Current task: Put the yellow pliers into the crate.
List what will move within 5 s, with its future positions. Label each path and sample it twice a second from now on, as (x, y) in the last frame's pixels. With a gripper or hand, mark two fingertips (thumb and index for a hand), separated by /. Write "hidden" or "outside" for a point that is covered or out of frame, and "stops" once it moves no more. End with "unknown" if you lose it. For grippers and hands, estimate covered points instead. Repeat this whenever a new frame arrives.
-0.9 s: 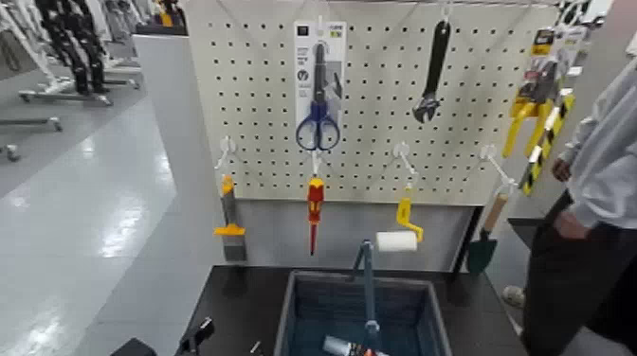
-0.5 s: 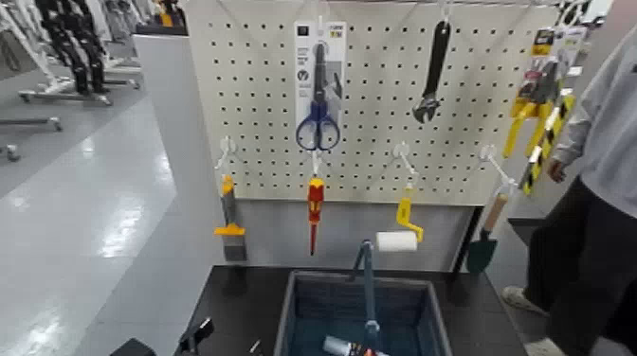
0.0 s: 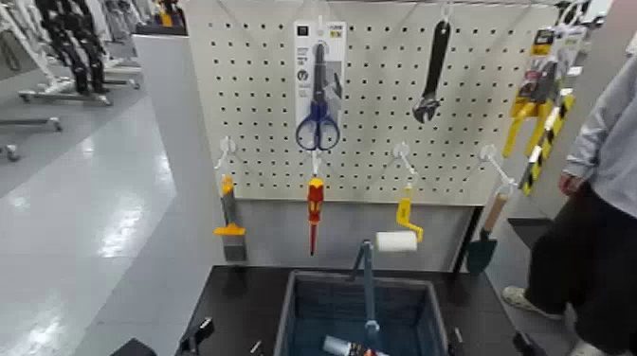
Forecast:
human hand on the right: (560, 186)/(566, 195) (591, 214)/(599, 223) outside outside outside outside outside outside outside outside outside
robot's left gripper: (213, 327)/(261, 349) (214, 327)/(262, 349) (216, 326)/(264, 348) (219, 325)/(266, 347) (221, 323)/(268, 346) (222, 322)/(269, 345) (224, 321)/(270, 344) stops
robot's right gripper: (454, 341)/(518, 341) (483, 295)/(547, 292) (513, 257)/(573, 251) (529, 208)/(586, 197) (536, 161)/(589, 147) (541, 125)/(588, 109) (545, 104)/(577, 90) (532, 102)/(551, 89) (523, 105)/(535, 91) (524, 92)/(527, 90) (525, 87)/(527, 86)

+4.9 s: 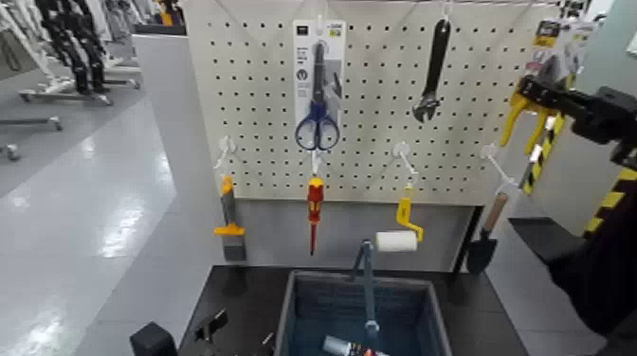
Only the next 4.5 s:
yellow pliers in packaging: (542, 83) (546, 74) (539, 86) (502, 136) (450, 197) (408, 259) (400, 289) (395, 313) (393, 321) (393, 320)
robot's right gripper: (526, 88)/(527, 86) (529, 79)/(530, 77) (538, 76)/(540, 73) (483, 138)/(485, 136) (435, 199)/(437, 197) (391, 262)/(393, 260) (388, 292)/(390, 290) (387, 306)/(401, 295) (391, 307)/(415, 287) (410, 293)/(450, 276)

